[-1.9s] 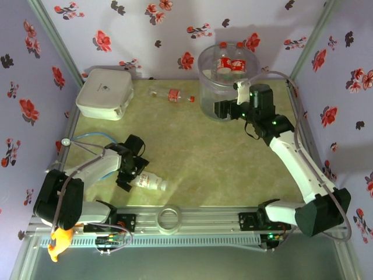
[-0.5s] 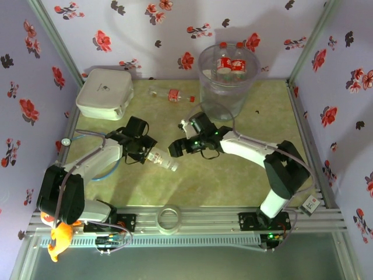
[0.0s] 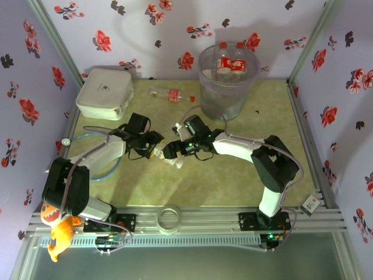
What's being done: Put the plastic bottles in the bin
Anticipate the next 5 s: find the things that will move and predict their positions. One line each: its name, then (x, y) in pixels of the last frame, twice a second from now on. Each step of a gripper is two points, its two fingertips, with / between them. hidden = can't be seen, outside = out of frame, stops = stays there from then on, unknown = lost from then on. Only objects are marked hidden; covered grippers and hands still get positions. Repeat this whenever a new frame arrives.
clear bottle with white label: (165, 155) (169, 152) (177, 148) (184, 136) (191, 124) (203, 96) (216, 64) (220, 50) (214, 61) (216, 69) (216, 70)
cola bottle with red label: (238, 65) (238, 65) (238, 65) (238, 65) (238, 65) (238, 65) (238, 65) (240, 64) (244, 61) hidden (245, 57)
robot's left gripper: (155, 151)/(162, 142) (160, 148)/(167, 139) (167, 143)/(175, 133) (168, 142)/(179, 126) (154, 127)/(164, 113) (151, 138)/(161, 124) stops
robot's right gripper: (163, 156)/(175, 153) (164, 154)/(177, 151) (171, 151)/(180, 148) (172, 147)/(180, 145) (189, 137)/(199, 134) (227, 79)/(242, 78) (234, 57)/(249, 57) (213, 58)/(226, 56) (206, 69)/(218, 67) (209, 61)/(227, 58) (213, 52)/(226, 51)

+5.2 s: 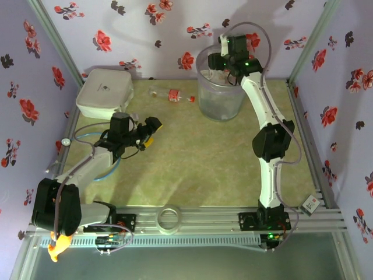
cola bottle with red label: (171, 95) (171, 95) (171, 95) (171, 95) (171, 96) (169, 105) (159, 143) (148, 184) (142, 204) (135, 193) (139, 170)
robot's left gripper: (153, 138)/(161, 125) (153, 140)/(162, 126) (147, 122)/(161, 110) (159, 91)/(174, 87) (171, 78)/(184, 75) (171, 86)/(182, 83) (163, 95)/(177, 91) (110, 110)/(122, 100) (110, 124)/(121, 112) (111, 123)/(122, 112) (113, 126)/(124, 114)
robot's right gripper: (212, 60)/(224, 58) (210, 63)/(223, 62) (217, 63)/(233, 61) (224, 106)/(240, 105) (229, 122)/(244, 122) (234, 128)/(250, 128) (222, 136)/(238, 134) (165, 180)/(174, 163) (149, 201)/(156, 184) (146, 195)/(154, 180) (151, 178)/(161, 167)

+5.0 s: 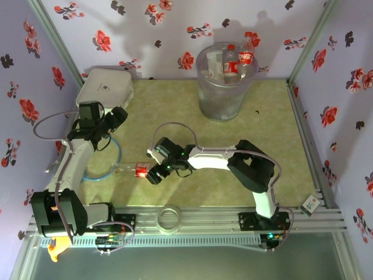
cola bottle with red label: (139, 170) (139, 172) (139, 173) (139, 176) (145, 177) (151, 173) (160, 159) (185, 109) (209, 52) (210, 49) (210, 57)
robot's left gripper: (113, 126)/(124, 114) (111, 138)/(124, 127) (107, 158)/(121, 147) (105, 170)/(117, 158) (115, 168)/(126, 156) (121, 162)/(131, 150) (118, 152)/(131, 138) stops
robot's right gripper: (150, 178)/(161, 167) (159, 174)/(169, 167) (164, 175)/(177, 161) (148, 187)/(154, 169) (145, 189)/(151, 172) (147, 185)/(153, 172) (155, 173)/(161, 164) (175, 113)/(185, 105) (206, 51)/(218, 48) (202, 49)/(213, 46) (203, 63)/(214, 60)

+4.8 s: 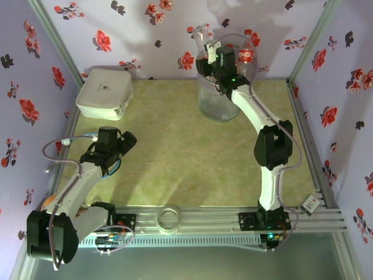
cola bottle with red label: (208, 57) (213, 57) (217, 59) (221, 62) (226, 64) (227, 66) (227, 67) (224, 68) (224, 69) (224, 70) (224, 75)
cola bottle with red label: (245, 55) (245, 55) (245, 55) (245, 55) (245, 55) (245, 55) (245, 55) (246, 56) (249, 58) (252, 60) (252, 60)
robot's left gripper: (117, 153)/(131, 139) (117, 153)/(131, 139) (117, 153)/(131, 139) (117, 154)/(132, 140) (119, 152)/(133, 138) (122, 146)/(137, 133) stops
robot's right gripper: (200, 61)/(211, 58) (204, 64)/(220, 60) (213, 56)/(227, 52) (216, 61)/(228, 57) (222, 68)/(235, 63) (221, 57)/(239, 51) (222, 47)/(235, 46) (216, 62)/(226, 60) (221, 63)/(231, 62) (215, 67)/(231, 66) (221, 55)/(240, 52)

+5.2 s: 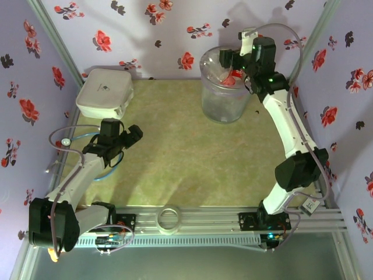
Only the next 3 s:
robot's left gripper: (122, 144)/(138, 132) (107, 137)/(126, 127) (92, 147)/(114, 139) (89, 150)/(110, 142) (91, 141)/(111, 134) (98, 132)/(118, 129) (98, 132)/(118, 129)
robot's right gripper: (224, 51)/(244, 48) (240, 95)/(263, 92) (250, 136)/(272, 137) (247, 136)/(268, 138) (248, 129)/(268, 132) (251, 129)/(271, 132) (252, 128)/(272, 132)

